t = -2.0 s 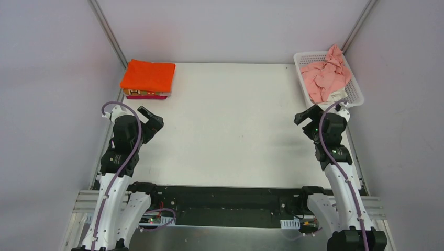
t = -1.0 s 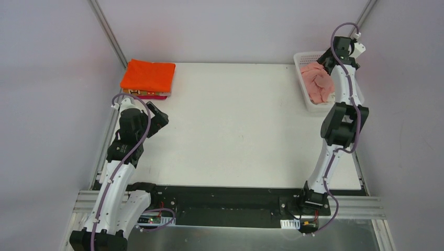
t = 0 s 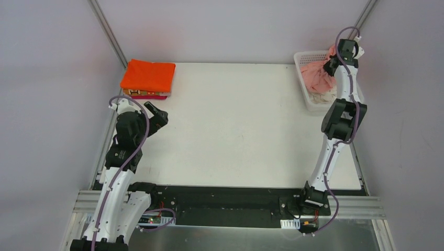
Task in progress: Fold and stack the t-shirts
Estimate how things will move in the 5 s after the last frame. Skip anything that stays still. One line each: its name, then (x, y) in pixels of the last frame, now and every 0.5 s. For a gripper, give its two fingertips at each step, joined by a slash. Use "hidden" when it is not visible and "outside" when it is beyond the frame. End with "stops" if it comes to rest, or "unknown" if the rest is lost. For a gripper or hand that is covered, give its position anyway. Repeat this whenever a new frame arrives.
pink t-shirt: (325, 72) (340, 49) (220, 89) (213, 112) (237, 129) (237, 129) (237, 129) (237, 129) (238, 128) (238, 126) (242, 104)
left gripper: (148, 102)/(167, 113) (147, 104)/(170, 114) (146, 106)/(171, 117) (150, 107)/(172, 120) (162, 110)/(180, 128) (174, 123)/(188, 144) (177, 138)/(186, 152) (187, 148)/(189, 150) (186, 139)/(188, 141) (183, 133)/(184, 135) (161, 97)/(163, 99)
right gripper: (324, 67)/(326, 71) (310, 12)/(312, 16) (236, 25)/(238, 28) (243, 64)/(246, 67) (273, 105)/(283, 111) (280, 137)/(291, 144) (280, 139)/(290, 147) (281, 137)/(290, 144) (290, 134)/(297, 140) (293, 123)/(295, 127) (318, 84)/(318, 91)

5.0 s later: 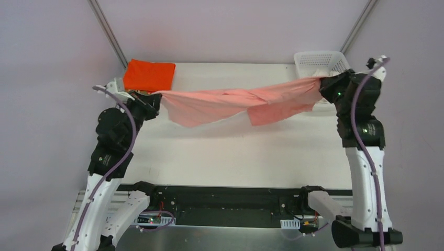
pink t-shirt: (243, 103) (257, 119) (246, 136) (242, 134) (241, 134) (241, 134) (237, 127) (233, 120) stops
left gripper: (160, 94)/(162, 96) (129, 95)/(131, 97) (159, 99)/(161, 103) (172, 81)/(179, 91) (179, 84)/(190, 103) (194, 115)/(202, 138) (188, 101)/(198, 122) (179, 99)/(190, 118) (169, 114)/(174, 133) (173, 135)/(157, 153) (172, 135)/(162, 148)
right gripper: (320, 80)/(320, 87) (364, 79)/(364, 83) (317, 82)/(316, 89) (287, 73)/(294, 79) (288, 95)/(297, 103) (275, 136)/(291, 150) (265, 127)/(282, 139) (268, 119)/(283, 130) (284, 121)/(294, 131) (287, 130)/(296, 139) (287, 130)/(296, 139)

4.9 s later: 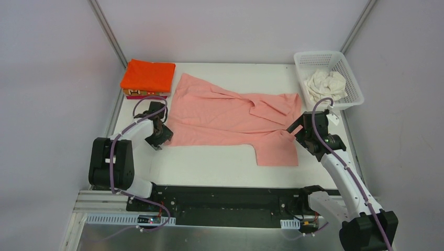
pink t-shirt: (233, 120) (233, 120) (233, 122) (234, 123) (234, 123) (233, 122) (231, 121) (239, 102) (248, 110) (256, 130) (242, 136)
left gripper: (172, 135)/(161, 149) (171, 137)/(169, 141) (168, 138)/(166, 142) (166, 137)/(164, 141) (166, 137)/(164, 141) (166, 134)/(164, 138) (166, 127)/(165, 131) (150, 91)/(150, 95) (119, 73)/(119, 76) (100, 80)/(102, 82) (156, 77)/(156, 80)
right gripper: (287, 130)/(296, 139) (287, 131)/(296, 140) (289, 141)/(299, 152) (285, 161)/(302, 179) (283, 161)/(296, 175) (285, 156)/(292, 165) (286, 142)/(288, 146) (314, 92)/(313, 99) (365, 59)/(364, 63) (403, 65)/(402, 69) (313, 63)/(313, 67)

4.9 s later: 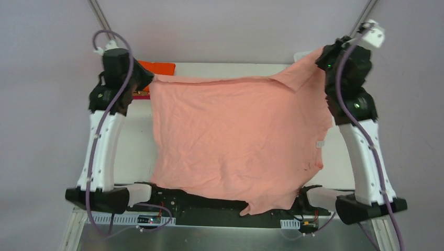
pink t-shirt: (243, 135) (237, 146) (237, 145) (233, 140) (232, 140) (233, 145) (233, 147) (232, 148) (232, 148) (232, 148) (233, 144)
left gripper: (153, 74)/(153, 77) (175, 100)/(173, 104) (176, 95)/(173, 99) (175, 87)/(172, 91) (175, 90)/(172, 95) (172, 101)/(169, 104) (171, 109)/(169, 113) (171, 114)/(169, 118) (175, 111)/(158, 122) (186, 103)/(165, 114) (189, 107)/(170, 118)
right gripper: (317, 60)/(316, 64) (285, 87)/(287, 91) (282, 87)/(285, 90) (283, 87)/(286, 91) (284, 92)/(286, 97) (291, 106)/(293, 110) (293, 124)/(295, 128) (291, 136)/(293, 140) (284, 133)/(300, 147) (272, 110)/(289, 124) (268, 109)/(285, 121)

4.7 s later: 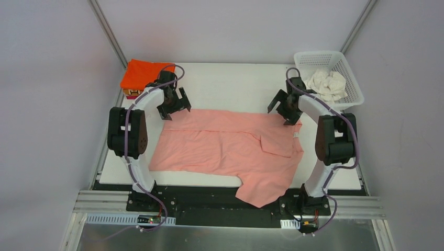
pink t-shirt: (232, 148) (234, 140) (234, 136) stops
left gripper: (190, 110)/(170, 120) (188, 105)/(169, 116) (184, 98)/(166, 110) (172, 119)/(152, 138) (164, 142)/(147, 165) (163, 149)/(153, 166) (162, 152)/(157, 161) (162, 152)/(158, 157) (162, 151)/(159, 156) (162, 149)/(159, 154) (163, 144)/(161, 149)
right gripper: (268, 112)/(284, 125) (269, 106)/(285, 118) (270, 99)/(287, 110) (271, 121)/(291, 133) (270, 148)/(291, 160) (268, 161)/(289, 171) (262, 176)/(286, 181) (258, 187)/(282, 188) (261, 189)/(277, 190) (265, 185)/(270, 186) (268, 170)/(271, 172)

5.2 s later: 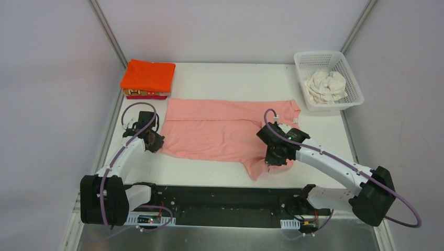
pink t-shirt: (233, 133) (232, 129) (232, 124) (232, 122) stops
left gripper: (164, 141)/(161, 146) (164, 131)/(162, 136) (166, 121)/(163, 125) (168, 115)/(165, 119) (170, 110)/(168, 115) (176, 104)/(160, 122) (177, 101)/(158, 120) (184, 109)/(164, 124) (186, 115)/(167, 128) (190, 117)/(170, 129) (196, 111)/(178, 121)
right gripper: (268, 164)/(271, 166) (270, 144)/(273, 146) (272, 128)/(275, 130) (272, 117)/(275, 119) (270, 108)/(273, 110) (264, 102)/(275, 107) (262, 106)/(280, 117) (255, 106)/(271, 119) (251, 96)/(266, 108) (249, 93)/(265, 105) (256, 111)/(272, 123)

